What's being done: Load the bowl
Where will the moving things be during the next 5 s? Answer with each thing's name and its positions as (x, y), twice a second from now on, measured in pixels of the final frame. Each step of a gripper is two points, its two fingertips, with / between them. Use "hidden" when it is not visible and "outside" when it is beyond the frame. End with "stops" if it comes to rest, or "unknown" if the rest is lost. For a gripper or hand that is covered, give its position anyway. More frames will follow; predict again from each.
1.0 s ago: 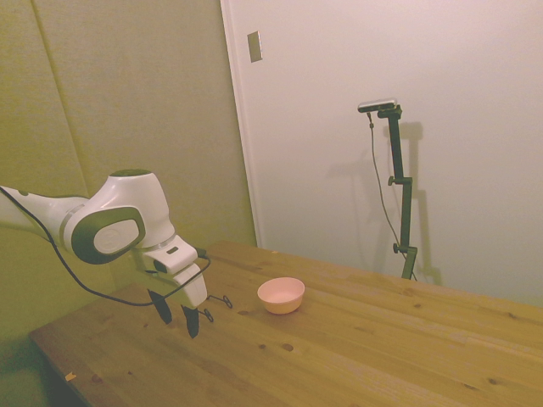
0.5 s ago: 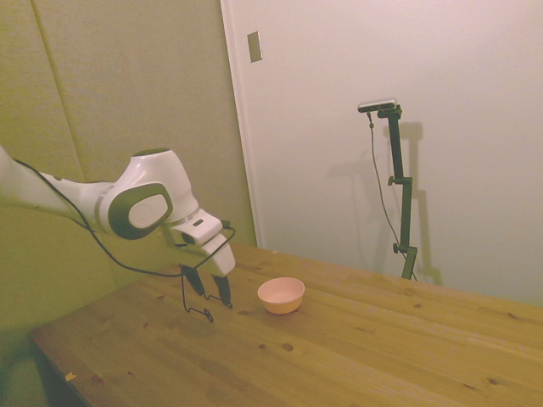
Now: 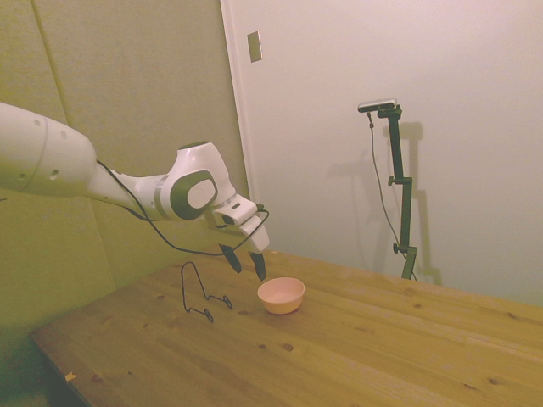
pink bowl: (281, 295) (281, 295) (281, 295) (281, 295) (277, 292) (260, 278) (242, 264) (228, 270) (214, 276) (200, 282) (201, 284)
robot gripper: (239, 272)/(262, 281) (252, 280)/(273, 287) (257, 284)/(273, 290) (261, 288)/(273, 294) (261, 288)/(269, 292) (243, 269)/(248, 273) (225, 251)/(227, 254) (212, 255)/(214, 258) (198, 259)/(201, 262) (185, 264)/(187, 266) (185, 265)/(188, 268)

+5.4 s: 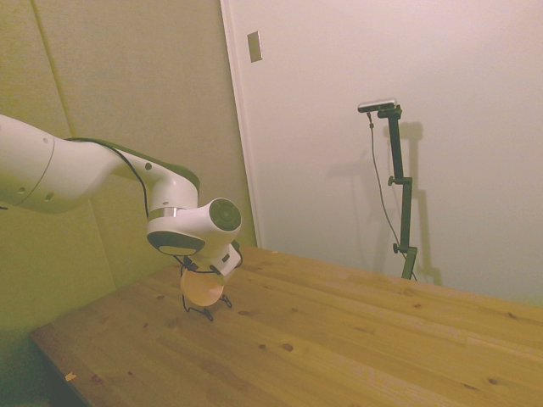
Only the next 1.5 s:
robot gripper: (186, 266)/(188, 269) (186, 268)/(189, 271) (179, 268)/(190, 276) (171, 266)/(191, 282)

